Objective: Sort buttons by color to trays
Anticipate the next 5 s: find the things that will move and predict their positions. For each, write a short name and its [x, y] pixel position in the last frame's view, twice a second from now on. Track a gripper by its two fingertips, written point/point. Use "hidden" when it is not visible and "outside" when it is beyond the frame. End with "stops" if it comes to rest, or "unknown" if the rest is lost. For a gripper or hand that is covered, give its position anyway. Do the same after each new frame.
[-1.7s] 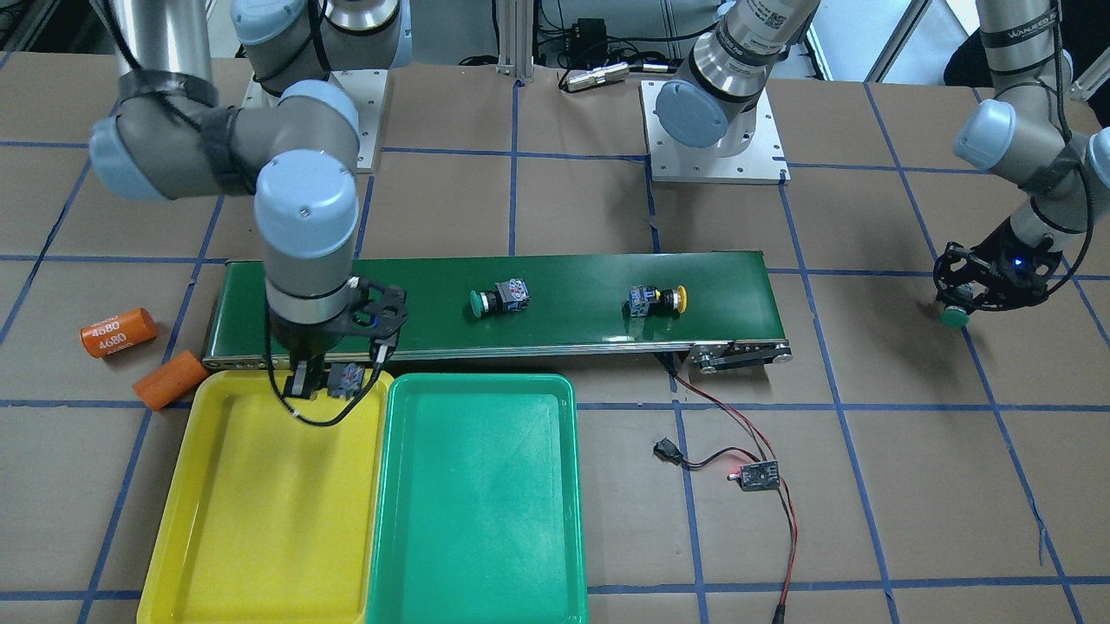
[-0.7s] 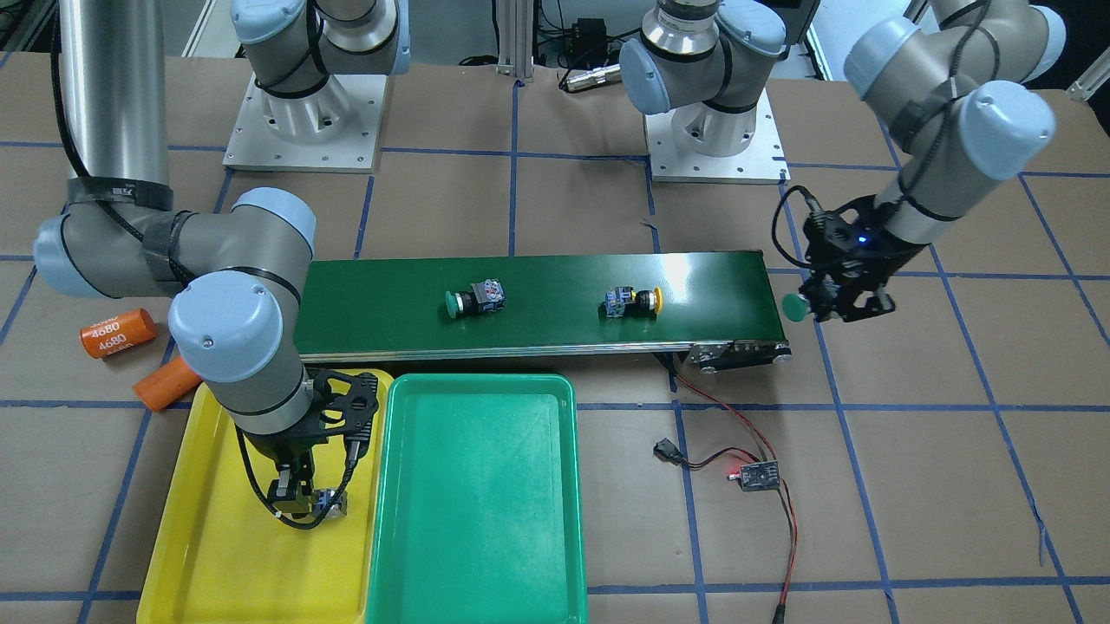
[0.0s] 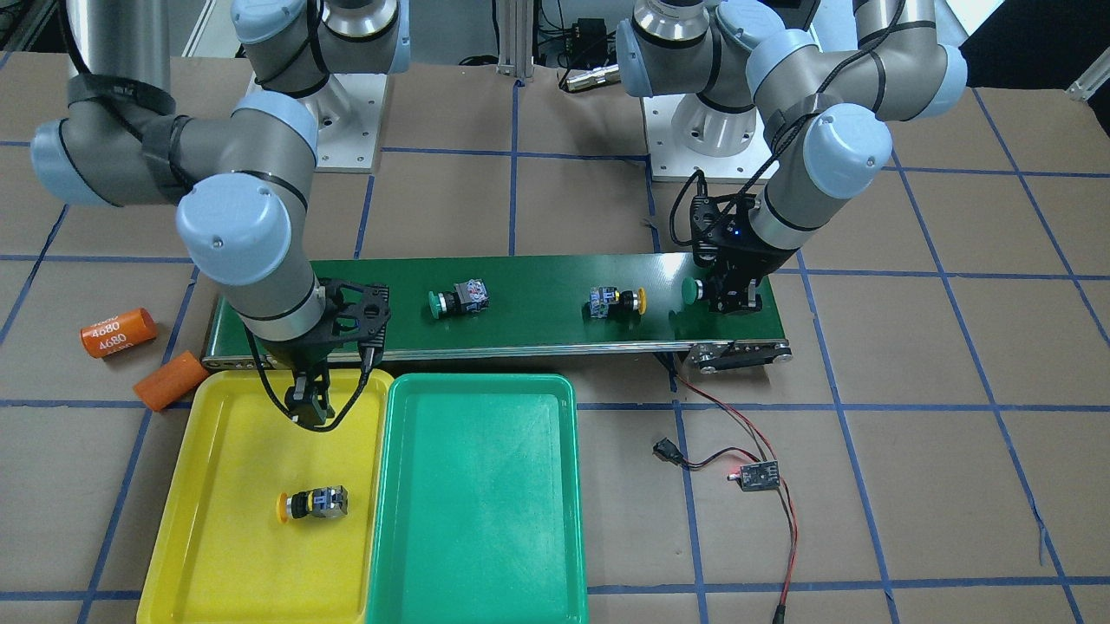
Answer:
green push button: [458, 300] [445, 300] [433, 300] [420, 299] [406, 298] [392, 298] [376, 298] [368, 329] [361, 364] [386, 405] [426, 448]
yellow push button: [617, 302] [605, 302] [592, 303] [580, 303] [567, 303] [555, 303] [543, 303] [529, 304] [515, 305] [501, 305] [488, 305]
green push button: [709, 293] [693, 295] [677, 296] [666, 296] [654, 296] [642, 297] [629, 298] [617, 298] [604, 298] [591, 299] [578, 299]
robot's left gripper: [715, 309]/[711, 280] [727, 325]/[718, 272] [747, 318]/[720, 263] [737, 271]/[696, 215] [747, 246]/[677, 208] [778, 217]/[698, 207] [788, 204]/[707, 200] stops
robot's right gripper: [336, 349]/[328, 413] [361, 325]/[351, 387] [397, 313]/[390, 373] [392, 287]/[388, 344] [392, 272]/[390, 327] [388, 271]/[389, 324] [367, 287]/[366, 315] [336, 296]/[335, 316] [336, 335]/[335, 356] [376, 432]/[375, 457] [440, 463]/[440, 488]

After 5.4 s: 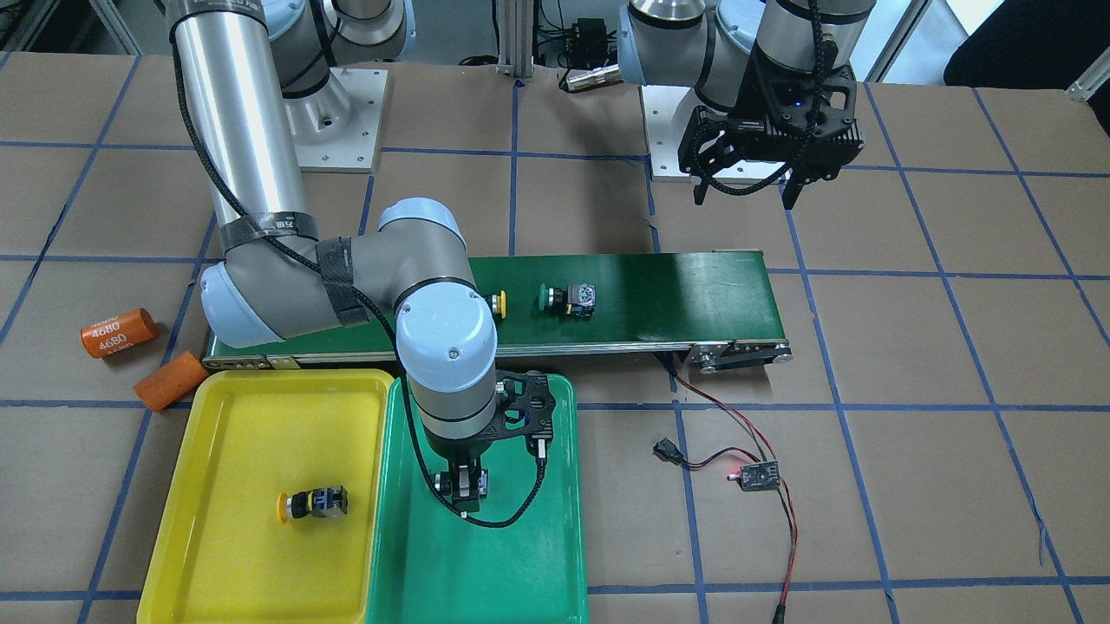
yellow push button: [477, 305] [463, 305] [450, 306] [436, 307] [423, 307] [410, 307] [397, 307] [383, 309] [370, 310] [357, 314] [341, 339]
green push button: [567, 300] [553, 300] [540, 300] [528, 300] [515, 301] [502, 301] [488, 302] [474, 302] [461, 303] [447, 303] [433, 303]
robot's right gripper: [467, 441]/[468, 494] [437, 386]/[436, 453] [365, 313]/[360, 376] [341, 270]/[335, 328] [354, 265]/[349, 322] [366, 265]/[361, 322] [374, 266]/[370, 323] [377, 275]/[373, 330] [367, 292]/[364, 335] [336, 307]/[335, 328] [324, 324]/[322, 346]

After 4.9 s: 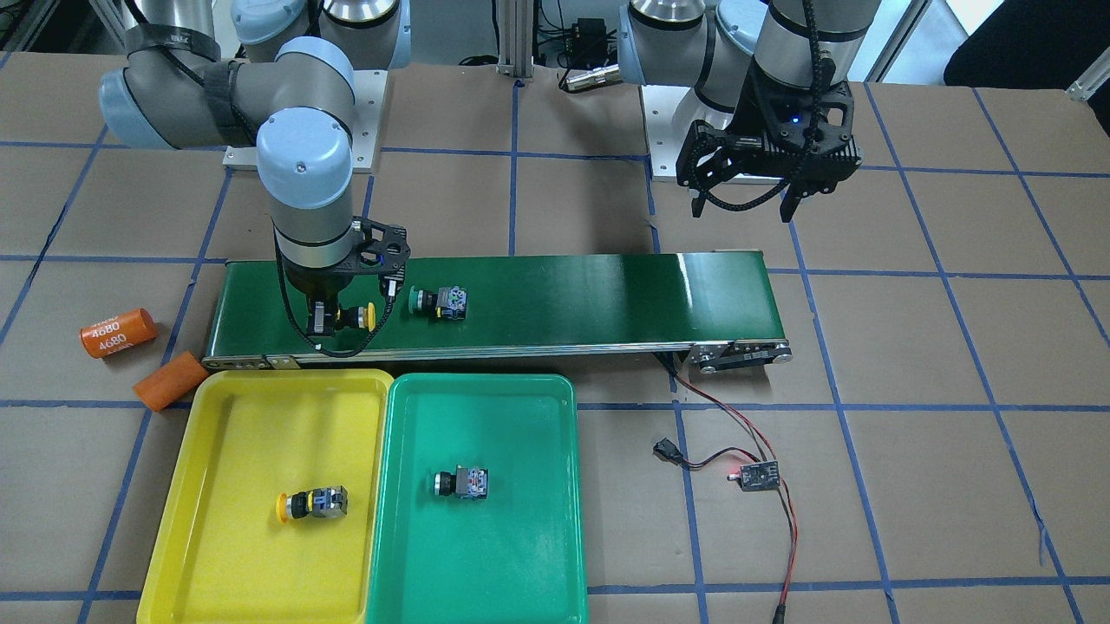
yellow push button: [347, 317] [325, 396] [305, 470] stops
green push button: [437, 303] [424, 303] [410, 303] [399, 304] [387, 305] [374, 305] [361, 305] [348, 305] [333, 305] [317, 308] [300, 312]
robot's right gripper: [330, 312]/[328, 333] [307, 403]/[303, 428] [289, 452]/[284, 479] [306, 406]/[292, 475] [317, 293]/[309, 358] [331, 254]/[323, 311] [335, 262]/[327, 318] [338, 273]/[330, 329] [332, 284]/[326, 326] [311, 296]/[307, 317] [290, 306]/[285, 327]

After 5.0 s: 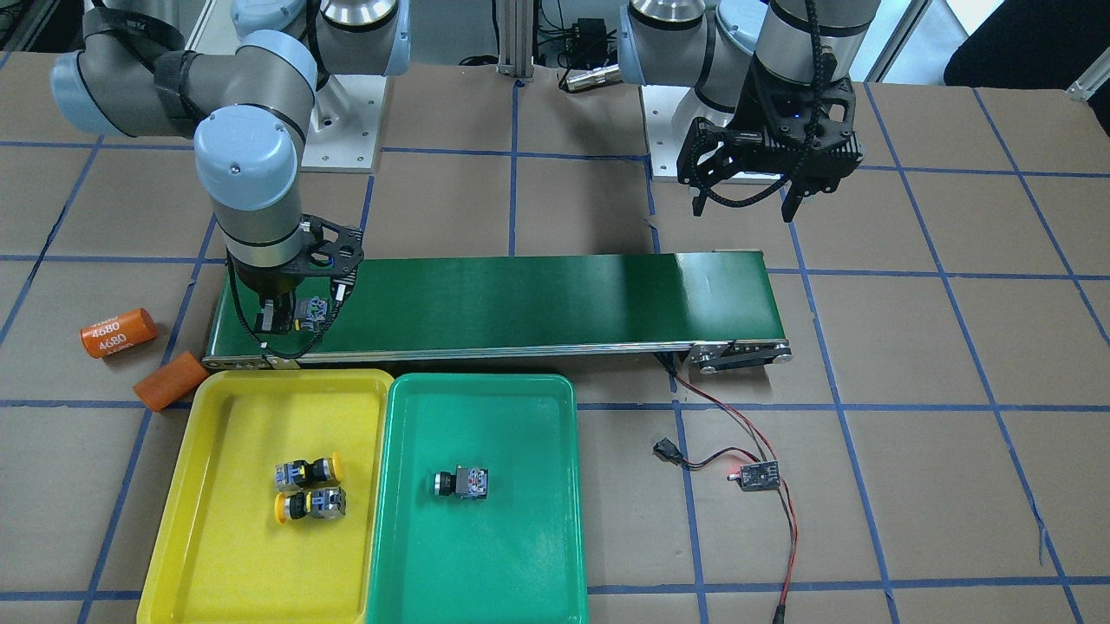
green push button: [300, 312] [349, 388] [404, 446] [470, 469] [517, 477] [555, 477] stops
robot's right gripper: [289, 306]/[285, 327] [304, 366]/[299, 389] [398, 451]/[396, 476] [468, 472]/[469, 496] [491, 451]/[495, 496] [444, 433]/[442, 507] [354, 339]/[341, 418] [315, 246]/[295, 325] [315, 243]/[282, 320] [345, 242]/[275, 301] [357, 237]/[273, 281]

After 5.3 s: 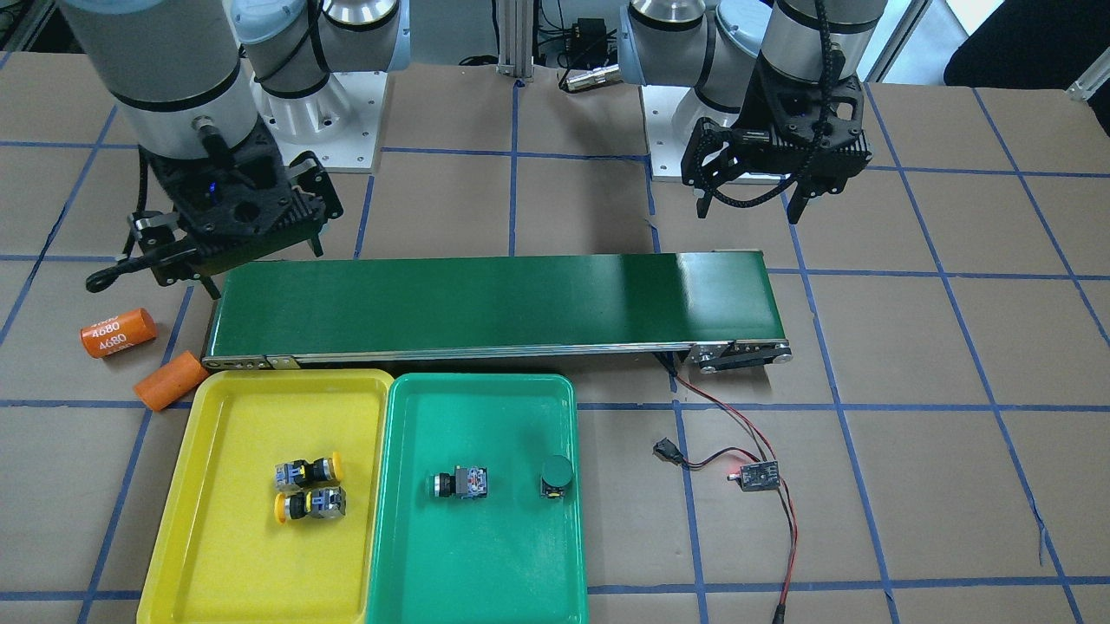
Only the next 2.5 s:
robot's right gripper: [313, 252]/[219, 290] [269, 269]/[165, 281] [304, 266]/[206, 272] stops

